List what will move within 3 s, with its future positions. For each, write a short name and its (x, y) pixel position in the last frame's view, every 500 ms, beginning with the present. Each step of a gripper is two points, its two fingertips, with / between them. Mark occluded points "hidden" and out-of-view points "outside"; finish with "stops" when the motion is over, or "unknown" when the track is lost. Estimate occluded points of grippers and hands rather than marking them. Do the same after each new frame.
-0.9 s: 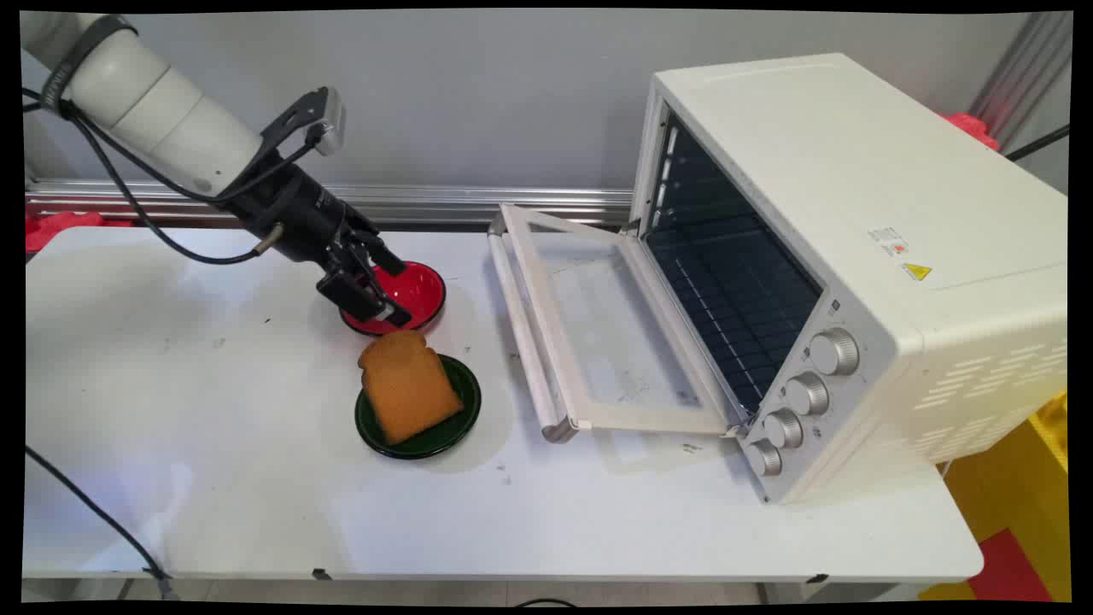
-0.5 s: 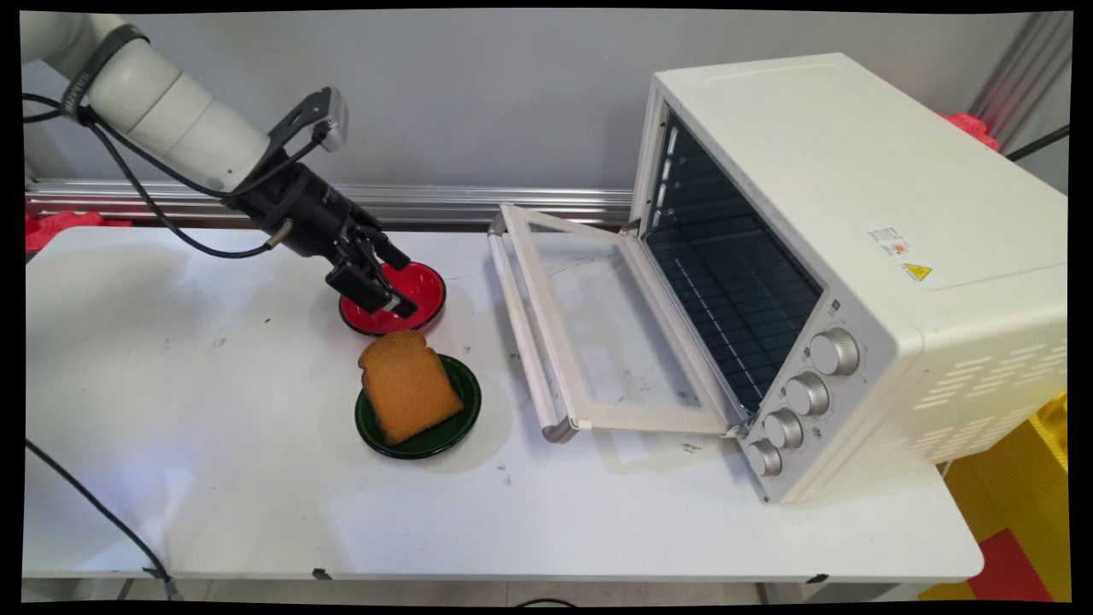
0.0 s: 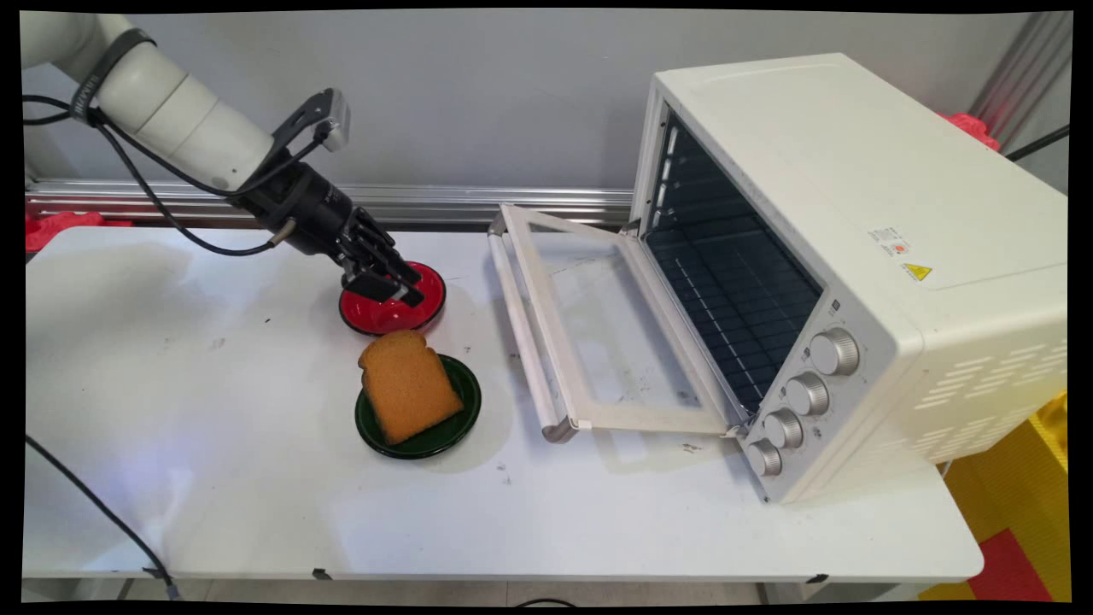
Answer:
toaster oven glass door: (606, 325) (606, 325) (606, 325) (606, 325) (606, 325) (608, 317) (620, 298)
black robot gripper: (418, 301)/(418, 278) (420, 296)/(422, 288) (434, 304)/(438, 298) (473, 328)/(477, 321) (505, 343)/(508, 336) (531, 335)/(534, 328) (556, 302)/(560, 296)

